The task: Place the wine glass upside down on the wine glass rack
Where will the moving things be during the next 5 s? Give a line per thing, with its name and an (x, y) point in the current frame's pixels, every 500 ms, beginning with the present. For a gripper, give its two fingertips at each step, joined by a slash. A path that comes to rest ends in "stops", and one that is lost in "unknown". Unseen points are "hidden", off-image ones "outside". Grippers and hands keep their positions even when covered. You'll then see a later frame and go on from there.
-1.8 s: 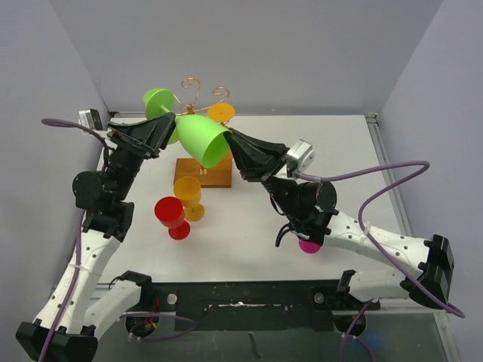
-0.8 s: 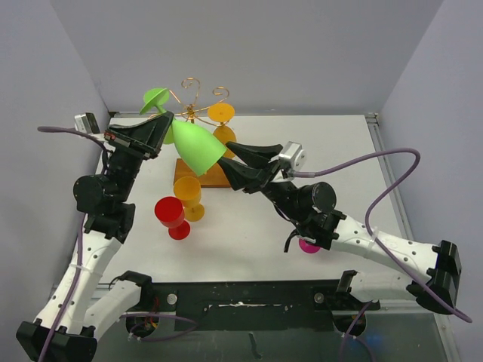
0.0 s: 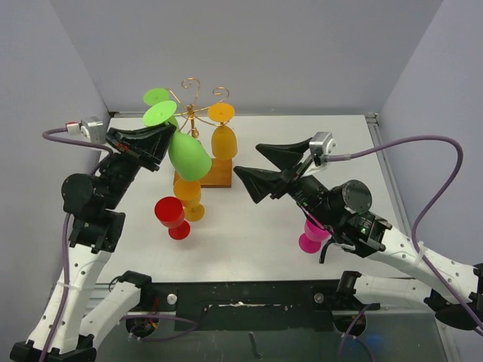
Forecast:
green wine glass: (182, 146) (196, 171) (198, 179) (197, 178) (197, 171) (203, 164) (210, 153) (207, 127) (185, 74) (168, 57) (171, 66)
robot's left gripper: (172, 123)/(173, 124) (199, 158)/(200, 159) (200, 167)/(202, 169) (199, 168)/(200, 170) (200, 167)/(201, 170) (196, 165)/(204, 187) (204, 159)/(204, 161) (202, 149)/(202, 150) (187, 86)/(188, 86) (162, 49)/(163, 48) (167, 54)/(167, 53)
robot's right gripper: (235, 166)/(256, 144) (209, 155)/(226, 138) (208, 151)/(226, 143) (202, 153)/(211, 150) (199, 156)/(200, 155) (209, 153)/(210, 153) (214, 148)/(215, 147) (214, 150)/(223, 144) (238, 152)/(248, 143) (238, 154)/(250, 145) (240, 153)/(252, 144)

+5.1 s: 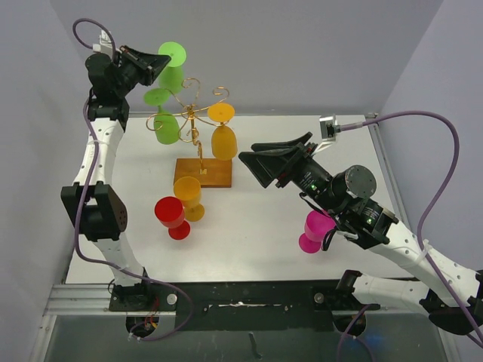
green wine glass: (172, 68) (172, 87) (171, 89) (175, 91) (183, 95) (191, 99) (191, 93) (191, 87) (187, 90) (178, 95) (187, 104)
robot's left gripper: (168, 56)/(168, 55) (168, 71)/(168, 70) (167, 74)/(167, 73) (169, 78)/(169, 77) (181, 81)/(182, 80) (189, 83)/(189, 82) (193, 76)/(193, 75) (193, 71)/(193, 70) (190, 74)/(190, 73) (184, 78)/(184, 77) (181, 84)/(183, 80)

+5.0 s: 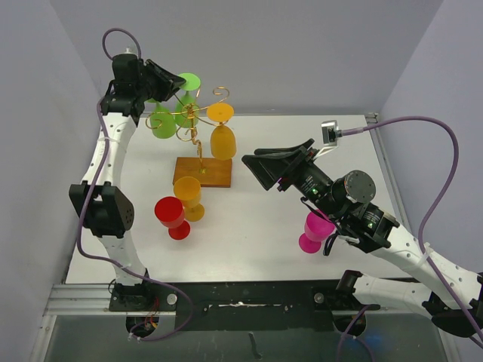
pink wine glass: (315, 232) (315, 232) (315, 232) (315, 232) (315, 232) (310, 224) (302, 188) (283, 157) (243, 129) (226, 129) (216, 132)
robot's left gripper: (181, 84)/(183, 80) (174, 85)/(178, 78) (171, 112)/(178, 107) (168, 162)/(179, 162) (176, 167)/(187, 169) (181, 167)/(191, 169) (183, 166)/(192, 164) (197, 154)/(201, 150) (214, 142)/(214, 132) (205, 129)/(204, 117) (199, 124)/(197, 116)
robot's right gripper: (244, 156)/(255, 149) (244, 155)/(256, 149) (257, 168)/(276, 166) (293, 208)/(313, 207) (300, 224)/(312, 225) (302, 215)/(305, 216) (300, 180)/(303, 181) (288, 155)/(290, 155) (242, 139)/(245, 137) (222, 145)/(225, 142) (212, 149)/(215, 146)

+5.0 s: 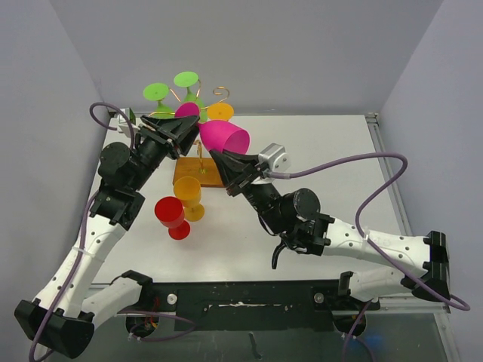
pink wine glass: (216, 132) (211, 133) (208, 141) (195, 155) (194, 165) (193, 169) (197, 167) (204, 166) (209, 163) (203, 166) (193, 164)
robot's left gripper: (199, 124)/(197, 116) (196, 119)/(195, 117) (191, 119)/(191, 117) (187, 134)/(189, 134) (194, 153)/(195, 155) (197, 157)/(199, 159) (194, 156)/(198, 162) (184, 168)/(195, 180) (192, 168)/(197, 171) (198, 165)/(200, 165) (189, 161)/(189, 161)
robot's right gripper: (211, 149)/(215, 147) (207, 152)/(210, 150) (208, 172)/(228, 156) (226, 172)/(248, 159) (216, 140)/(232, 141) (198, 150)/(206, 151) (199, 152)/(200, 153) (209, 157)/(210, 157) (217, 155)/(218, 156) (209, 162)/(211, 162) (203, 162)/(212, 163)

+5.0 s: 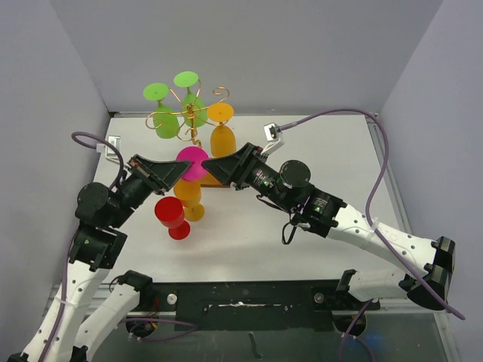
pink wine glass: (193, 164) (152, 159) (159, 154) (157, 144) (160, 139) (162, 135) (162, 132) (156, 129) (148, 129) (147, 132) (152, 140)
robot's left gripper: (188, 161)/(189, 160) (149, 150)/(150, 149) (158, 141)/(158, 140) (154, 131)/(154, 130) (157, 123)/(157, 122) (158, 119)/(159, 118) (157, 117)/(157, 115) (152, 113)/(152, 112) (144, 113)/(145, 111) (143, 115)/(144, 114) (148, 126)/(148, 124)
robot's right gripper: (203, 162)/(212, 163) (218, 158)/(229, 159) (221, 161)/(232, 163) (229, 162)/(239, 164) (235, 160)/(245, 163) (237, 163)/(248, 165) (241, 162)/(251, 165) (240, 163)/(251, 165) (239, 164)/(250, 166) stops

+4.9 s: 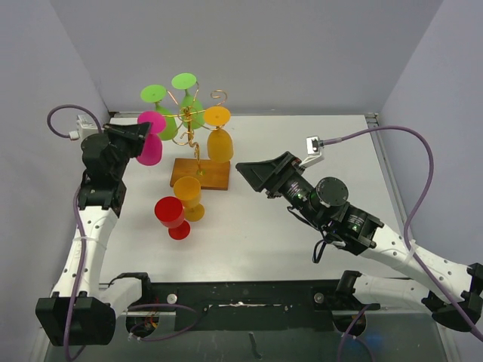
pink wine glass: (150, 140) (160, 144) stops
orange wine glass: (189, 198) (189, 198) (189, 198) (189, 198) (189, 198) (190, 199) (196, 197) (202, 187) (201, 177) (184, 169) (177, 164)
robot's left gripper: (147, 124)/(148, 123) (149, 135)/(151, 130) (146, 149)/(156, 137) (137, 167)/(156, 163) (136, 190)/(155, 185) (128, 195)/(146, 188) (147, 195)/(163, 188) (163, 189)/(176, 180) (153, 179)/(155, 167) (157, 172)/(156, 163) (156, 163)/(155, 156)
robot's right gripper: (238, 164)/(248, 167) (232, 170)/(245, 173) (226, 176)/(243, 180) (207, 186)/(226, 185) (194, 192)/(209, 192) (195, 190)/(204, 191) (215, 192)/(218, 193) (237, 184)/(240, 184) (218, 164)/(220, 162) (199, 157)/(202, 155) (198, 150)/(200, 148)

